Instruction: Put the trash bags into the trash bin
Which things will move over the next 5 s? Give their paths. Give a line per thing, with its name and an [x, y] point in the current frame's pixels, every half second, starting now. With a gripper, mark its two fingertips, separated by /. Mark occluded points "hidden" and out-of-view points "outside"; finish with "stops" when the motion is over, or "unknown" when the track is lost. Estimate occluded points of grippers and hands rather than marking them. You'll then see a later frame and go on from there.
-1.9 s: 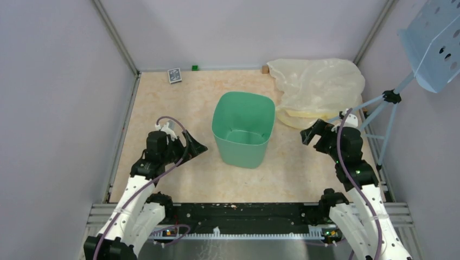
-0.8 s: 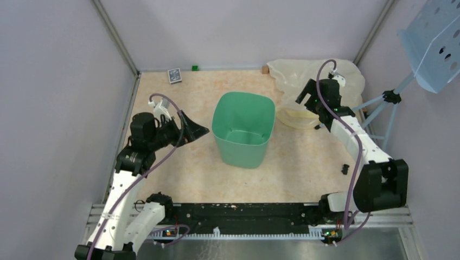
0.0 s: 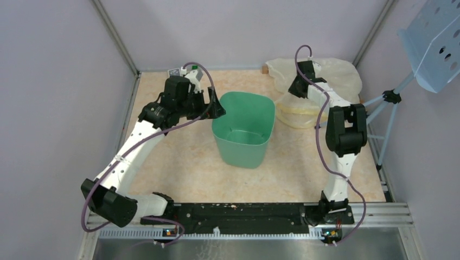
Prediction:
translucent yellowish trash bag: [316, 91] [301, 89] [309, 83] [312, 102] [299, 118] [279, 121] [286, 132] [279, 132] [276, 134] [273, 136] [271, 140]
green trash bin: [244, 129] [244, 129] [239, 119] [243, 101] stops
robot's left gripper: [206, 113]/[224, 112] [206, 111]/[221, 111] [212, 104]/[212, 104] [216, 86]/[216, 86] [214, 82]/[231, 81] [218, 86]/[232, 85] [229, 126]/[241, 124] [244, 136]/[256, 141] [244, 135]/[259, 139] [226, 141]/[226, 141] [212, 146]/[212, 146]
robot's right gripper: [292, 92]/[293, 93] [301, 81]/[301, 81] [318, 74]/[318, 75] [305, 85]/[305, 85] [291, 105]/[291, 105] [285, 97]/[285, 97] [300, 132]/[301, 132] [273, 118]/[273, 118] [253, 119]/[258, 120] [293, 107]/[302, 111] [290, 103]/[308, 110]

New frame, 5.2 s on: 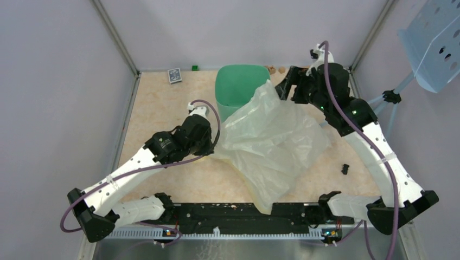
translucent yellowish trash bag: [270, 144] [271, 142] [271, 139] [265, 125] [235, 102] [214, 112] [220, 118] [220, 119] [219, 119] [220, 119] [227, 115]
robot's left gripper: [213, 147]/[213, 147] [214, 143]/[214, 143] [215, 142]/[215, 142] [215, 133]/[215, 133] [162, 90]/[162, 90] [177, 79]/[177, 79] [201, 66]/[201, 66] [207, 72]/[207, 72] [205, 72]/[205, 72] [204, 77]/[204, 77] [203, 76]/[203, 76]
robot's right gripper: [276, 87]/[294, 88] [264, 82]/[282, 78] [263, 83]/[278, 79] [267, 64]/[268, 64] [247, 27]/[247, 26] [251, 52]/[251, 52] [246, 79]/[252, 78] [260, 88]/[275, 83] [262, 132]/[276, 125] [261, 123]/[266, 121] [258, 94]/[259, 94]

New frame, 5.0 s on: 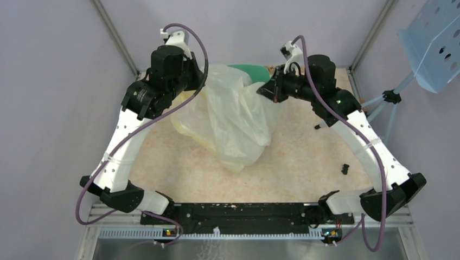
translucent yellowish trash bag: [227, 115] [228, 112] [229, 114] [230, 115] [230, 115] [230, 115] [227, 110] [223, 106] [228, 107] [231, 106] [230, 104]
robot's left gripper: [202, 75]/[202, 75] [201, 76]/[201, 76] [203, 79]/[203, 79] [204, 84]/[204, 84] [206, 85]/[206, 85] [206, 87]/[206, 87] [204, 85]/[204, 85] [206, 81]/[206, 81] [210, 75]/[210, 75] [217, 68]/[217, 68] [215, 64]/[215, 64]
robot's right gripper: [258, 90]/[258, 90] [237, 74]/[238, 74] [236, 85]/[242, 84] [255, 74]/[271, 71] [272, 106]/[286, 107] [267, 94]/[267, 94] [240, 71]/[240, 71] [244, 93]/[246, 93] [249, 66]/[265, 62] [240, 100]/[252, 90] [235, 89]/[238, 88]

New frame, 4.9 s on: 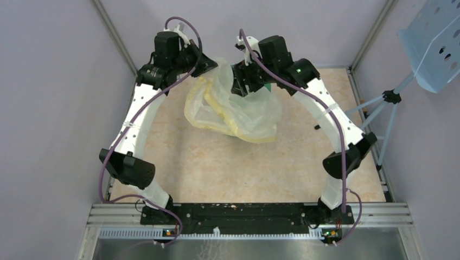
translucent yellowish trash bag: [231, 105] [228, 100] [229, 99] [229, 99] [229, 99] [229, 98] [231, 96] [231, 94] [231, 92] [232, 89] [236, 82]
robot's left gripper: [216, 64]/[216, 64] [202, 65]/[213, 56] [164, 76]/[180, 66] [168, 94]/[186, 91] [190, 93]/[211, 100] [191, 82]/[191, 82] [201, 74]/[201, 74] [201, 66]/[201, 66] [199, 63]/[199, 63] [201, 60]/[201, 60] [206, 59]/[209, 58]
robot's right gripper: [232, 91]/[243, 84] [248, 78]/[248, 78] [246, 80]/[246, 80] [245, 80]/[246, 80] [245, 80]/[246, 80] [243, 80]/[247, 80] [242, 68]/[253, 64] [222, 99]/[231, 88] [223, 98]/[230, 90] [241, 73]/[241, 73] [263, 53]/[263, 53]

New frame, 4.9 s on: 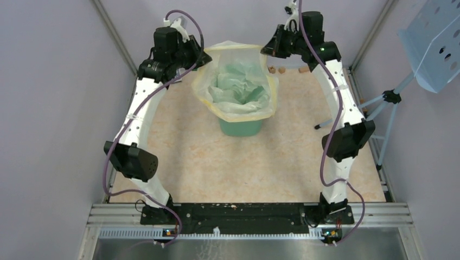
robot's left gripper: [207, 59]/[210, 58] [198, 61]/[211, 55] [186, 74]/[202, 65] [191, 108]/[206, 99] [201, 100]/[202, 100] [201, 102]/[201, 102] [201, 100]/[201, 100] [200, 91]/[200, 91] [203, 84]/[203, 84] [207, 94]/[207, 94] [210, 99]/[210, 99]
robot's right gripper: [262, 51]/[262, 51] [262, 63]/[266, 64] [260, 60]/[275, 63] [254, 68]/[272, 66] [227, 83]/[238, 78] [215, 95]/[225, 92] [213, 98]/[216, 97] [221, 91]/[222, 91] [239, 85]/[240, 85] [233, 104]/[234, 104] [236, 108]/[236, 108]

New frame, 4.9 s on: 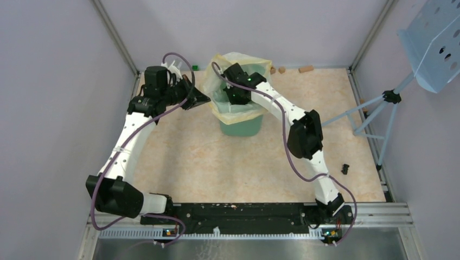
translucent yellowish trash bag: [239, 88] [237, 85] [237, 83] [237, 82] [236, 82] [233, 80] [232, 76] [239, 77] [241, 77] [240, 81] [239, 85]
robot's left gripper: [210, 99]/[210, 99] [208, 93]/[208, 93] [204, 90]/[204, 90] [204, 89]/[204, 89] [204, 92]/[204, 92] [207, 86]/[207, 86] [214, 82]/[214, 82] [233, 84]/[233, 84] [227, 81]/[227, 81] [216, 93]/[216, 93] [211, 108]/[211, 108]
robot's right gripper: [236, 108]/[236, 108] [234, 93]/[244, 89] [250, 78]/[267, 72] [262, 103]/[284, 101] [259, 104]/[266, 106] [247, 89]/[252, 90] [249, 94]/[252, 94] [250, 83]/[261, 85] [257, 90]/[268, 91] [267, 99]/[271, 99] [273, 108]/[274, 108]

